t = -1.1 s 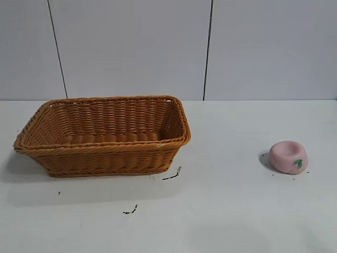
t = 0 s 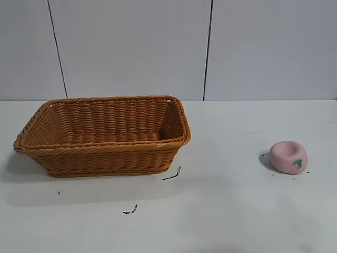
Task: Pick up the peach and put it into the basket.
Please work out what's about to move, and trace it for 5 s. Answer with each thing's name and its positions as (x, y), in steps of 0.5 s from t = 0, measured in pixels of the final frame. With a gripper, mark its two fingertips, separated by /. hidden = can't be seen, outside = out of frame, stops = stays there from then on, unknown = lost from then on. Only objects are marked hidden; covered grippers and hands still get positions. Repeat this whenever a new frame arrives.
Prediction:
pink peach with green leaf: (289, 157) (289, 157) (289, 157) (289, 157) (289, 157) (289, 157) (289, 151) (266, 94) (223, 40) (135, 65) (126, 120)
black robot gripper: outside outside (272, 119)/(324, 120) (267, 150)/(316, 148) (264, 160)/(312, 157) (266, 161)/(310, 160) (283, 154)/(291, 152) (262, 97)/(266, 94) (218, 42)/(223, 39) (132, 70)/(135, 66) (122, 123)/(133, 117)

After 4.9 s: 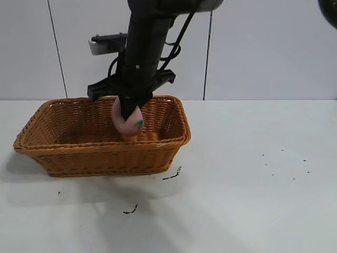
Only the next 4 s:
pink peach with green leaf: (127, 115) (125, 136) stops
black robot gripper: (125, 120)/(128, 116) (110, 131)/(148, 117) (130, 86)/(175, 78) (217, 76)/(261, 74) (254, 69)/(300, 69) (297, 58)/(329, 58) outside outside outside

